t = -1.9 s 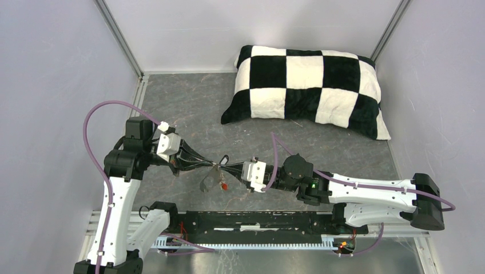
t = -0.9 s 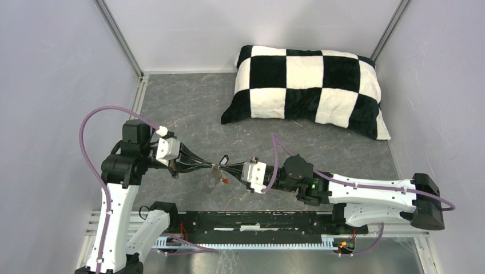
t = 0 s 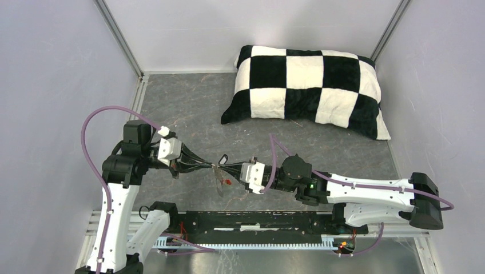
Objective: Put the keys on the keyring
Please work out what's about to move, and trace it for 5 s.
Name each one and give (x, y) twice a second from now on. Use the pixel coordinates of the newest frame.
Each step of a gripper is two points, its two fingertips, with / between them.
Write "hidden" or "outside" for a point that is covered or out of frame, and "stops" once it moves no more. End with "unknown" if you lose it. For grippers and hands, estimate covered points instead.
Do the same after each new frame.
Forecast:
robot's left gripper: (212, 165)/(212, 165) (212, 165)/(212, 165) (215, 170)/(215, 170) (216, 167)/(216, 167) (216, 165)/(216, 165) (216, 165)/(216, 165) (216, 166)/(216, 166) (216, 166)/(216, 166) (216, 167)/(216, 167) (218, 170)/(218, 170) (219, 174)/(219, 174)

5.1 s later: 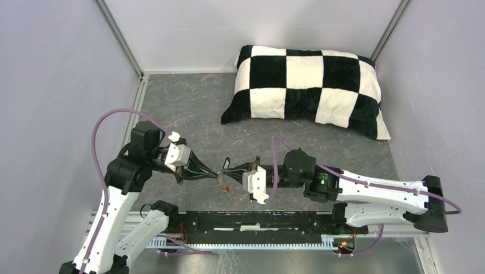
metal keyring plate with red and green tags: (222, 182) (219, 185) (217, 189) (215, 192) (214, 189) (213, 184) (215, 174) (220, 166) (221, 176) (223, 169) (223, 169)
key with black tag: (226, 164) (225, 176) (224, 177) (223, 179) (224, 178) (225, 177) (226, 171) (227, 161) stops
robot's left gripper: (218, 175)/(218, 175) (218, 174)/(218, 174) (218, 174)/(218, 174) (218, 176)/(218, 176) (217, 175)/(217, 175) (217, 173)/(217, 173) (217, 171)/(217, 171) (217, 175)/(217, 175) (215, 157)/(216, 158) (215, 156)/(217, 163) (215, 154)/(218, 168)
robot's right gripper: (222, 173)/(222, 173) (221, 180)/(221, 180) (219, 179)/(219, 179) (218, 177)/(218, 177) (217, 174)/(217, 174) (216, 170)/(216, 170) (220, 162)/(220, 162) (224, 154)/(224, 154) stops

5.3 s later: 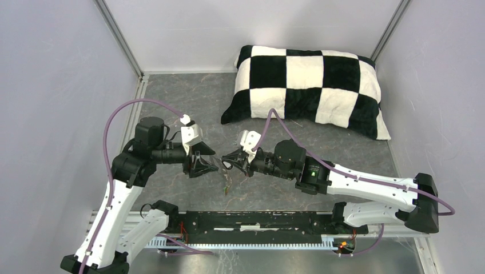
key with black tag: (227, 164) (226, 165) (225, 163) (225, 162) (224, 153) (224, 160) (226, 163) (225, 164) (225, 165) stops
robot's left gripper: (215, 153)/(218, 168) (216, 154)/(219, 168) (218, 155)/(219, 159) (218, 157)/(218, 157) (217, 154)/(217, 154) (218, 153)/(218, 153) (219, 156)/(219, 156) (219, 155)/(219, 155) (219, 156)/(219, 156) (218, 156)/(219, 165) (216, 162)/(217, 166)
robot's right gripper: (222, 157)/(222, 157) (221, 158)/(221, 158) (221, 158)/(221, 158) (221, 156)/(221, 156) (229, 157)/(229, 157) (234, 155)/(236, 149) (225, 153)/(226, 144) (224, 157)/(225, 151) (222, 156)/(222, 156) (219, 156)/(219, 156) (221, 166)/(221, 166)

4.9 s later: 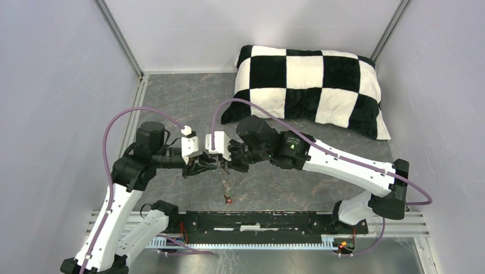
metal keyring plate with red and green tags: (225, 179) (220, 175) (224, 170) (231, 171) (235, 160) (237, 150) (249, 158) (255, 162) stops
key with black tag: (226, 168) (224, 170) (225, 164) (229, 161) (231, 152) (232, 145) hidden hidden hidden hidden hidden
robot's left gripper: (216, 162)/(217, 166) (217, 165)/(217, 165) (219, 160)/(219, 160) (224, 153)/(224, 153) (226, 149)/(226, 149) (230, 137)/(230, 137) (254, 153)/(254, 153) (263, 142)/(268, 157) (186, 120)/(202, 131) (171, 135)/(188, 139) (171, 135)/(189, 139)
robot's right gripper: (221, 166)/(221, 166) (219, 166)/(219, 166) (225, 165)/(226, 159) (231, 159)/(232, 155) (232, 161)/(236, 150) (234, 161)/(247, 143) (265, 159)/(284, 148) (275, 163)/(295, 154) (297, 150)/(320, 147) (338, 138)/(360, 145) (337, 132)/(359, 138)

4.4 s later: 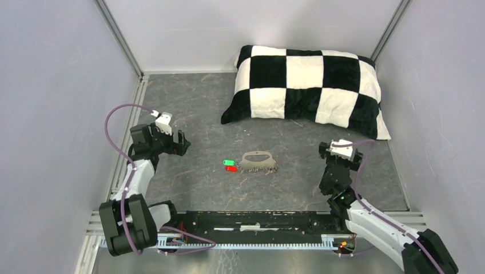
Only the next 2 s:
robot's left gripper: (172, 137)/(189, 142) (172, 138)/(190, 141) (170, 132)/(188, 135) (178, 124)/(196, 125) (174, 127)/(192, 126)
robot's right gripper: (331, 142)/(355, 148) (336, 134)/(359, 140) (330, 132)/(352, 135) stops

